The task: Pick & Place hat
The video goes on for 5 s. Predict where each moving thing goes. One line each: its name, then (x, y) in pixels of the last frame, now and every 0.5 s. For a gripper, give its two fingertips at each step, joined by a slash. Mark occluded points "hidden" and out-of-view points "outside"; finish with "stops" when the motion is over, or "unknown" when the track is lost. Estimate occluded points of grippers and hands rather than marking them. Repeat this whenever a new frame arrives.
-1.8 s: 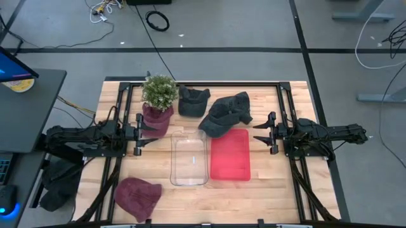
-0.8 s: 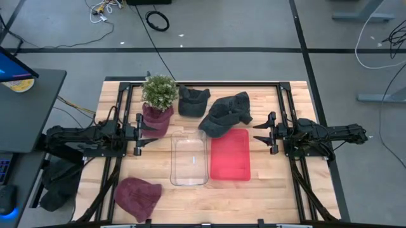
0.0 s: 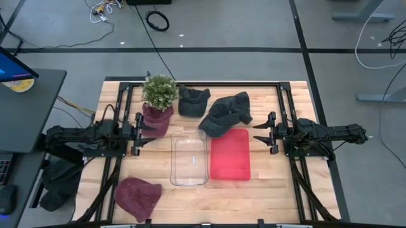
maroon cap: (138, 199) (138, 199) (138, 199) (138, 199) (138, 199) (138, 199) (138, 199) (138, 199) (138, 202) (138, 199) (148, 182)
robot's left gripper: (157, 129)/(156, 138) (138, 138)/(131, 145) (119, 148)/(110, 156) (140, 175)/(131, 185) (161, 189)/(159, 200) (150, 190)/(153, 197) (134, 195)/(138, 200) (133, 191)/(137, 196) (132, 195)/(133, 196) (135, 192)/(135, 193) (143, 174)/(143, 174)

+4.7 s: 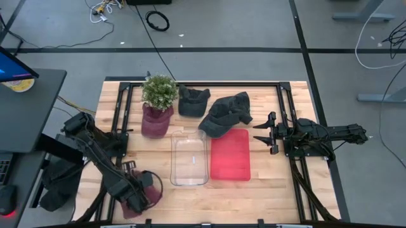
maroon cap: (138, 196) (154, 174) (182, 153) (190, 158) (191, 158) (190, 159) (187, 162) stops
robot's left gripper: (135, 185)/(135, 186) (155, 166)/(155, 166) (183, 147)/(183, 148) (197, 154)/(197, 154) (190, 149)/(190, 149) (190, 153)/(190, 153) (189, 156)/(189, 156) (190, 155)/(190, 156) (192, 157)/(192, 157) (193, 154)/(193, 160) (190, 153)/(189, 159)

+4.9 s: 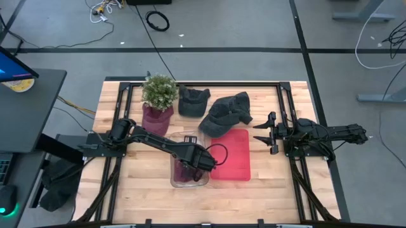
robot's left gripper: (191, 153)/(190, 159) (189, 151)/(189, 158) (186, 151)/(186, 158) (181, 149)/(181, 155) (176, 140)/(176, 146) (178, 137)/(178, 143) (184, 139)/(184, 145) (182, 139)/(181, 146) (172, 134)/(173, 140) (161, 125)/(163, 131) (158, 121)/(160, 126)

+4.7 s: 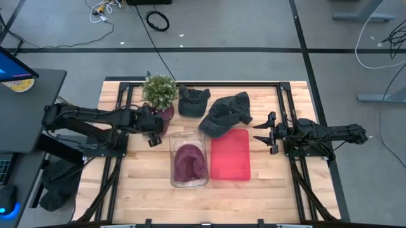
robot's left gripper: (158, 123)/(160, 128) (156, 119)/(158, 124) (152, 116)/(155, 120) (155, 115)/(158, 120) (156, 116)/(159, 121) (157, 117)/(160, 121) (157, 119)/(161, 123) (157, 119)/(160, 123) (157, 118)/(160, 122) (159, 123)/(159, 123) (160, 127)/(160, 127)

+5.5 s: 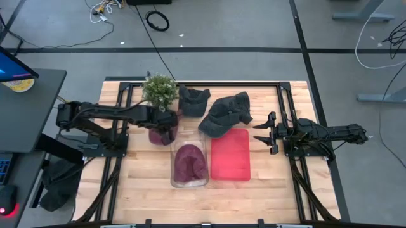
maroon cap: (164, 127) (167, 125) (172, 129) (184, 141) (193, 153) (197, 159) (193, 160) (189, 157) (187, 156) stops
robot's left gripper: (169, 128)/(169, 129) (170, 127)/(170, 127) (174, 132)/(174, 132) (184, 145)/(184, 145) (192, 157)/(192, 157) (196, 165)/(196, 165) (194, 163)/(194, 163) (191, 158)/(191, 158) (188, 157)/(188, 157) stops

